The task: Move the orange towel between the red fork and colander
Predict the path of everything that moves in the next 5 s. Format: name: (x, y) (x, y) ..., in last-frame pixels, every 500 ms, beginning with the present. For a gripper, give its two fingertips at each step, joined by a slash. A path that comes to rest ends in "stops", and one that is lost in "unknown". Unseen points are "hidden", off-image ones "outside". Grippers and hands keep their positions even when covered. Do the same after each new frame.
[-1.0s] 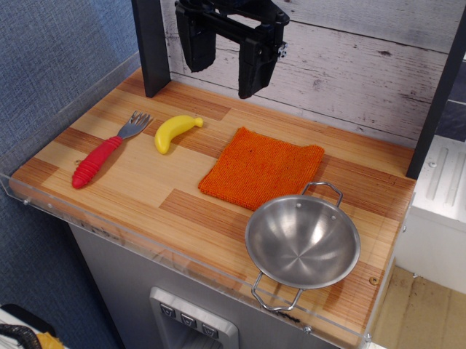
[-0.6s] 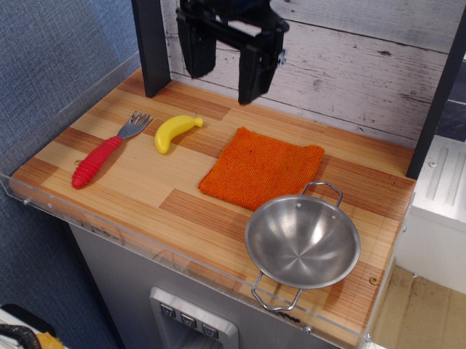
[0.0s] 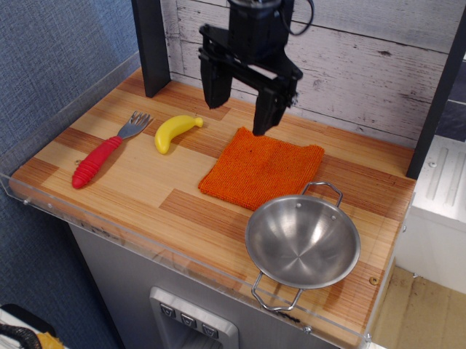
orange towel: (262, 171) (262, 171) (263, 170) (264, 166) (259, 170) (253, 176) (247, 179) (206, 216) (182, 210) (172, 207) (172, 207)
black robot gripper: (216, 106)/(263, 134) (235, 137)/(277, 166) (242, 161)/(280, 189) (243, 164)/(273, 195) (237, 170)/(266, 202) (230, 177)/(260, 206) (224, 180)/(255, 210) (183, 212)/(215, 244) (150, 196)/(183, 226) (134, 189)/(167, 217) (133, 185)/(167, 212)

